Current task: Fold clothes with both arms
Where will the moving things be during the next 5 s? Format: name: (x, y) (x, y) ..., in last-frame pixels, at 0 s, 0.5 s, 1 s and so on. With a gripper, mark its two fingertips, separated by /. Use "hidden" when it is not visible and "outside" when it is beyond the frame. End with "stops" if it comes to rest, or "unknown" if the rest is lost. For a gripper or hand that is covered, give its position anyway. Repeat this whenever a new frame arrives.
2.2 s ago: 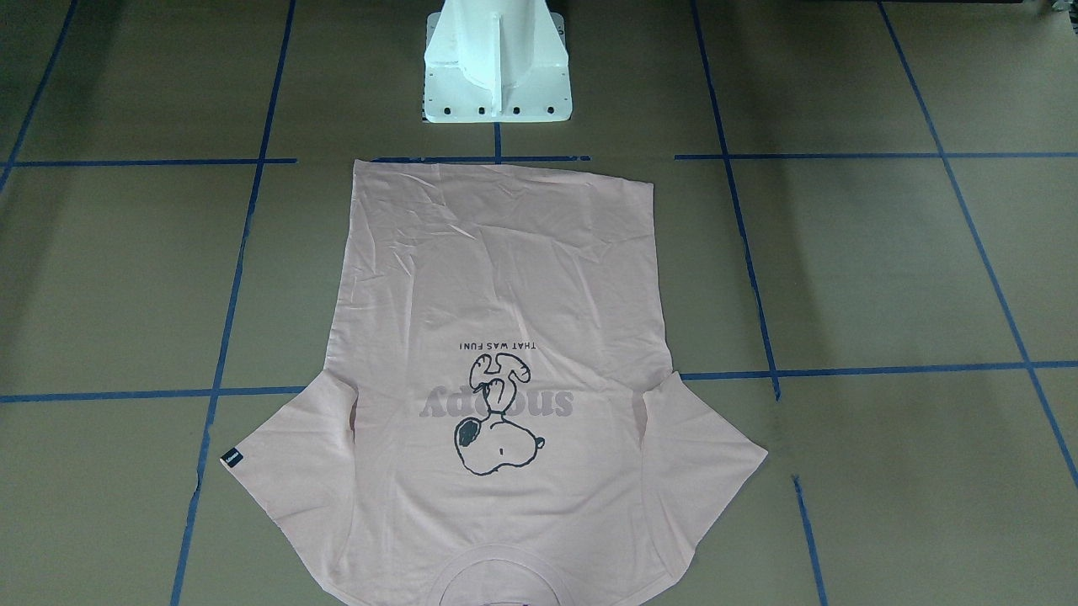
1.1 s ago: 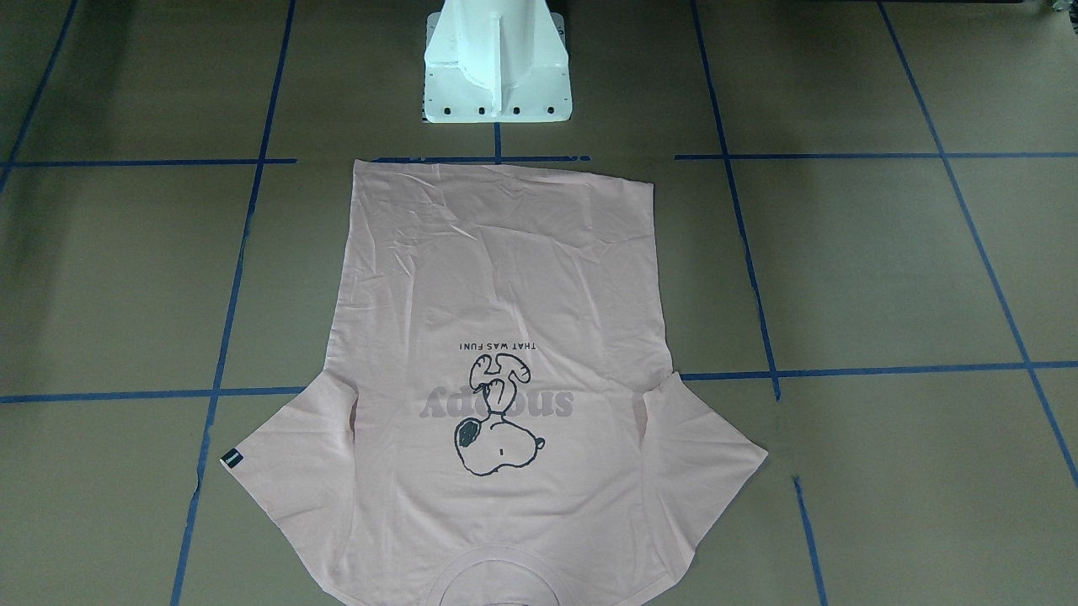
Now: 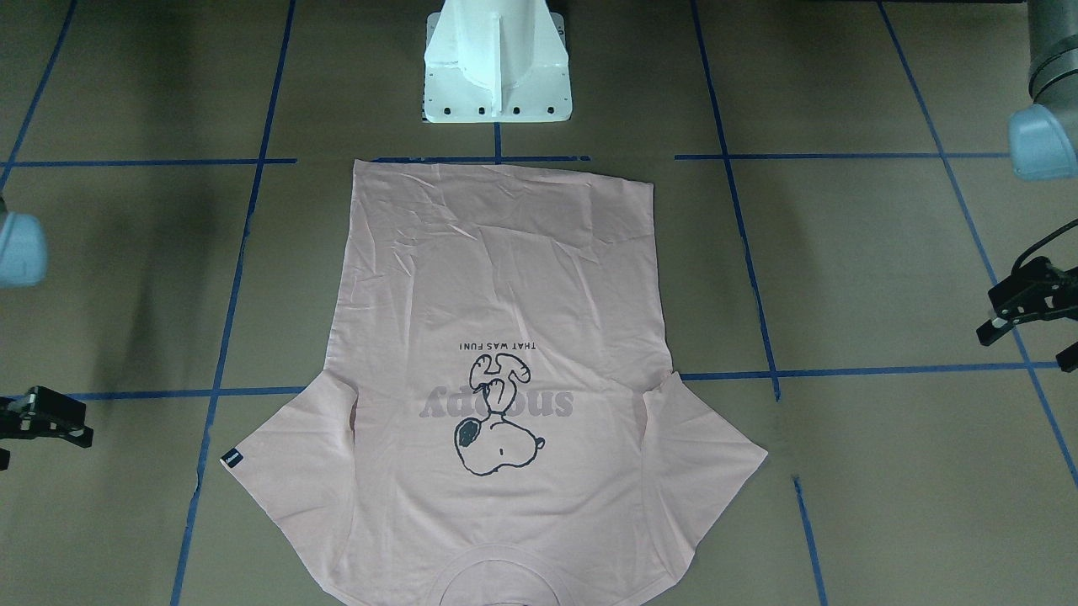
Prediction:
robot's left gripper: (1058, 366)/(983, 341) (1017, 386)/(944, 360) (1018, 389)/(944, 364) (1017, 388)/(943, 362) (1017, 388)/(943, 362) (1018, 387)/(944, 361) (1018, 387)/(943, 361) (1018, 387)/(945, 361) (1017, 386)/(949, 362) (1017, 387)/(947, 363) (1001, 398)/(924, 376)
robot's right gripper: (89, 441)/(13, 462) (204, 451)/(135, 454) (256, 462)/(188, 465) (259, 467)/(193, 470) (265, 461)/(203, 465) (261, 461)/(218, 464) (251, 464)/(249, 464) (288, 455)/(287, 456) (394, 456)/(392, 457) (447, 463)/(434, 466) (472, 437)/(412, 448)

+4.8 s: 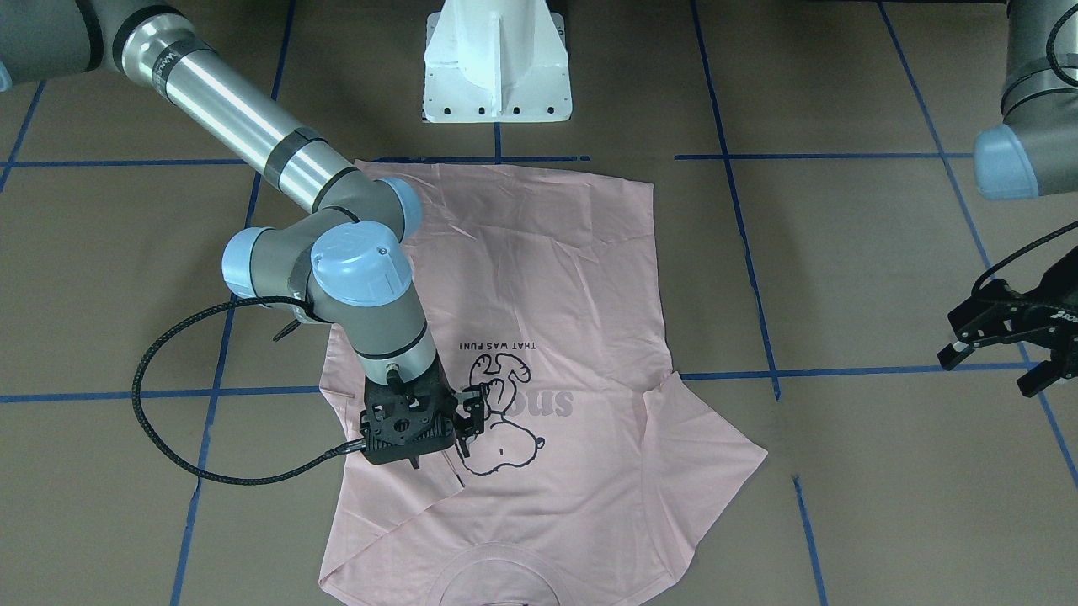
robot's left gripper: (1018, 391)/(943, 366) (901, 407)/(830, 397) (797, 421)/(737, 427) (778, 439)/(727, 447) (780, 443)/(732, 451) (777, 449)/(735, 456) (755, 458)/(754, 458) (710, 449)/(709, 449) (605, 476)/(604, 476) (577, 464)/(565, 467) (593, 429)/(532, 440)
robot's right gripper: (464, 453)/(422, 462) (462, 397)/(392, 402) (341, 365)/(268, 360) (289, 370)/(214, 363) (279, 370)/(205, 362) (277, 370)/(203, 363) (275, 370)/(201, 363) (269, 371)/(197, 364) (260, 365)/(189, 359) stops

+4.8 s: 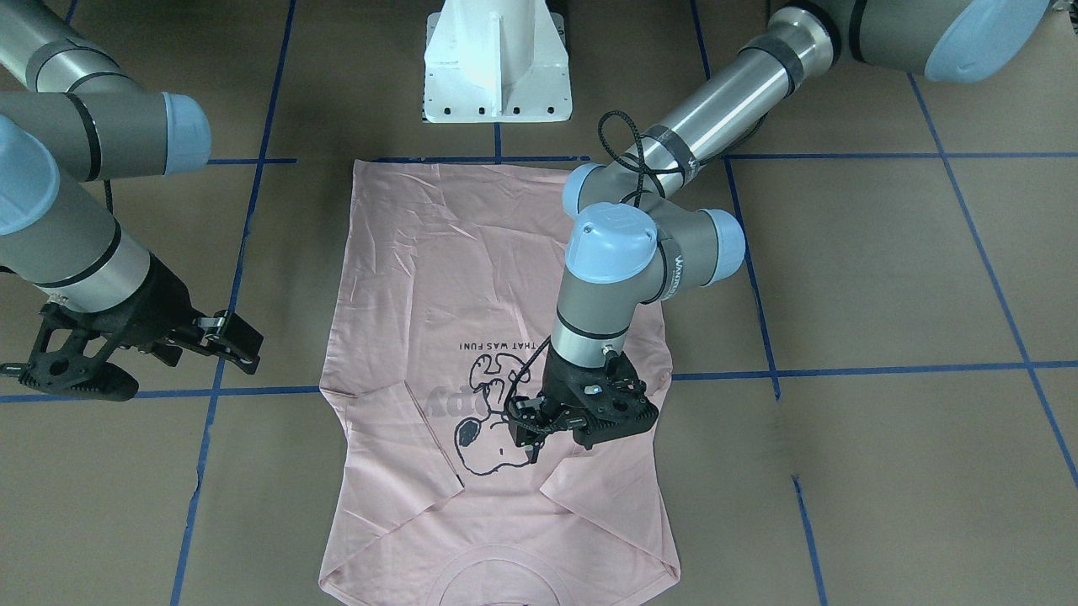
robot's left gripper: (580, 448)/(537, 458) (623, 376)/(561, 383) (684, 292)/(620, 290) (694, 274)/(631, 271) (694, 275)/(632, 272) (697, 276)/(634, 273) (697, 276)/(634, 273) (696, 276)/(634, 273) (696, 276)/(634, 273) (689, 249)/(634, 254) (660, 195)/(615, 208)
robot's right gripper: (254, 366)/(182, 360) (274, 319)/(204, 316) (306, 248)/(244, 247) (346, 202)/(292, 202) (384, 178)/(331, 177) (391, 172)/(339, 171) (387, 174)/(338, 173) (378, 176)/(350, 175) (366, 175)/(365, 175) stops

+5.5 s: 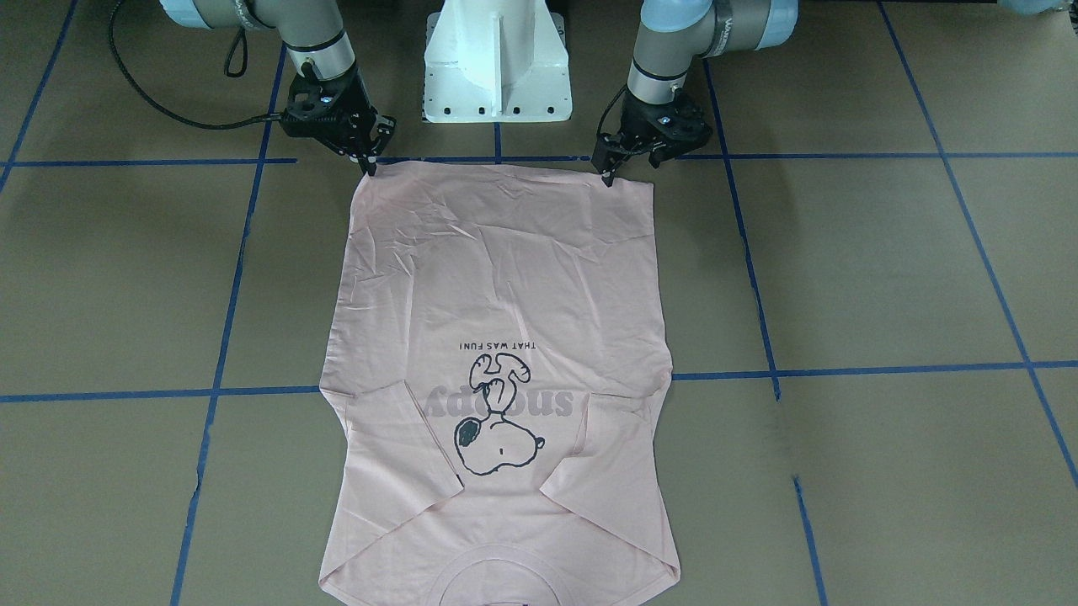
pink Snoopy T-shirt: (499, 394) (499, 394) (499, 394) (500, 393) (504, 386) (506, 356) (508, 326) (509, 310) (512, 327) (519, 371) (522, 385)
robot's left gripper: (651, 169)/(607, 185) (654, 171)/(612, 188) (654, 176)/(615, 192) (651, 181)/(621, 193) (636, 189)/(635, 190) (634, 172)/(632, 172) (611, 118)/(610, 118) (613, 87)/(612, 87) (636, 132)/(634, 133) (670, 221)/(668, 222) (709, 331)/(707, 332)
robot's right gripper: (372, 173)/(371, 173) (373, 173)/(372, 173) (372, 173)/(371, 173) (373, 173)/(372, 173) (375, 172)/(374, 172) (371, 159)/(369, 159) (354, 115)/(352, 115) (352, 83)/(351, 83) (355, 147)/(354, 147) (345, 255)/(344, 255) (345, 370)/(343, 370)

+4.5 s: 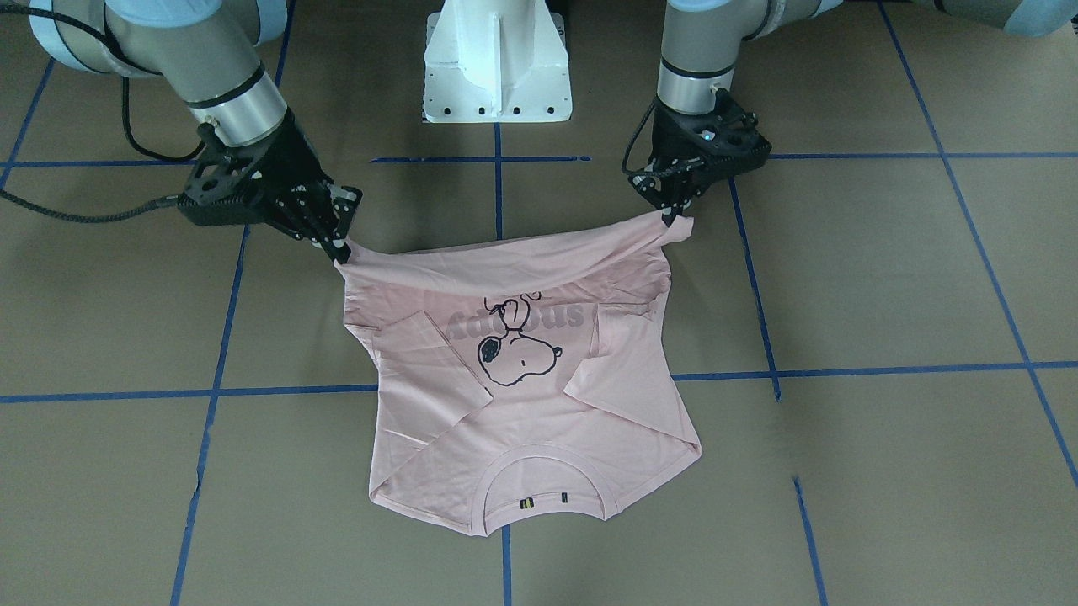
robot's left gripper: (672, 226)/(670, 227) (711, 338)/(709, 338) (711, 408)/(710, 409) (707, 417)/(705, 418) (702, 422)/(701, 423) (714, 417)/(690, 427) (725, 401)/(669, 424) (707, 380)/(649, 401) (701, 373)/(643, 394) stops
robot's right gripper: (345, 261)/(344, 261) (344, 377)/(343, 377) (360, 453)/(359, 452) (365, 488)/(364, 488) (368, 492)/(367, 492) (373, 475)/(357, 473) (389, 426)/(329, 420) (388, 334)/(332, 328) (385, 313)/(334, 308) (375, 313)/(352, 310) (353, 306)/(352, 306)

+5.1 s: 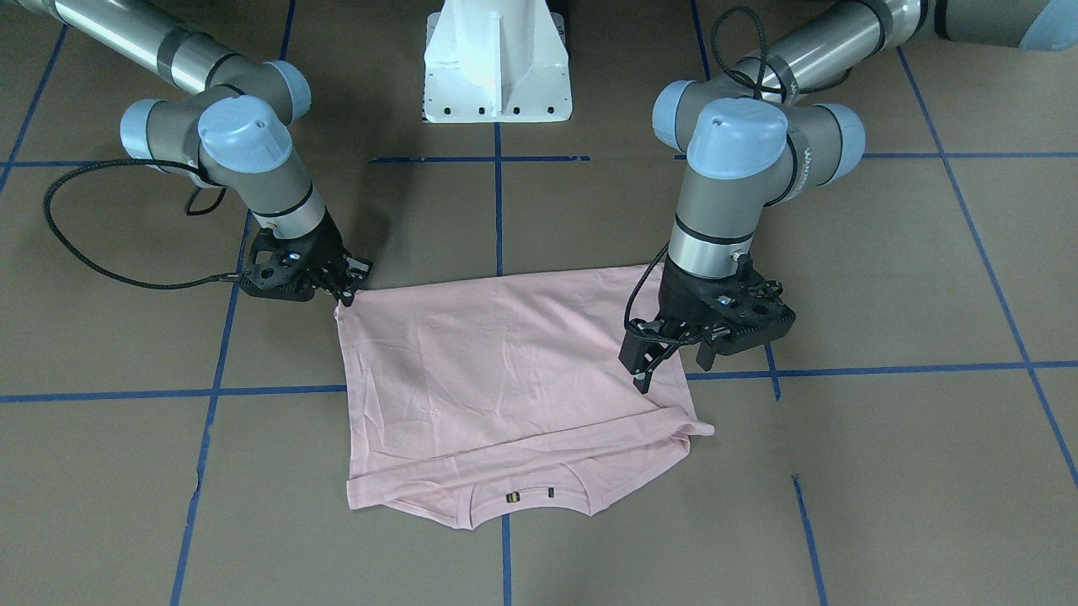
pink Snoopy T-shirt: (512, 389) (440, 312) (407, 267) (403, 256) (403, 256) (403, 256) (403, 256) (403, 256) (403, 256) (407, 258) (416, 263)
robot's left gripper: (701, 369)/(642, 389) (679, 355)/(621, 373) (649, 324)/(591, 338) (594, 249)/(544, 267) (583, 218)/(539, 239) (589, 220)/(551, 240) (566, 223)/(561, 226) (565, 224)/(564, 224) (588, 219)/(555, 236) (587, 222)/(557, 238) (570, 230)/(570, 231)
robot's right gripper: (347, 299)/(346, 299) (311, 191)/(309, 191) (331, 105)/(323, 105) (373, 110)/(325, 114) (378, 128)/(325, 133) (377, 130)/(324, 135) stops

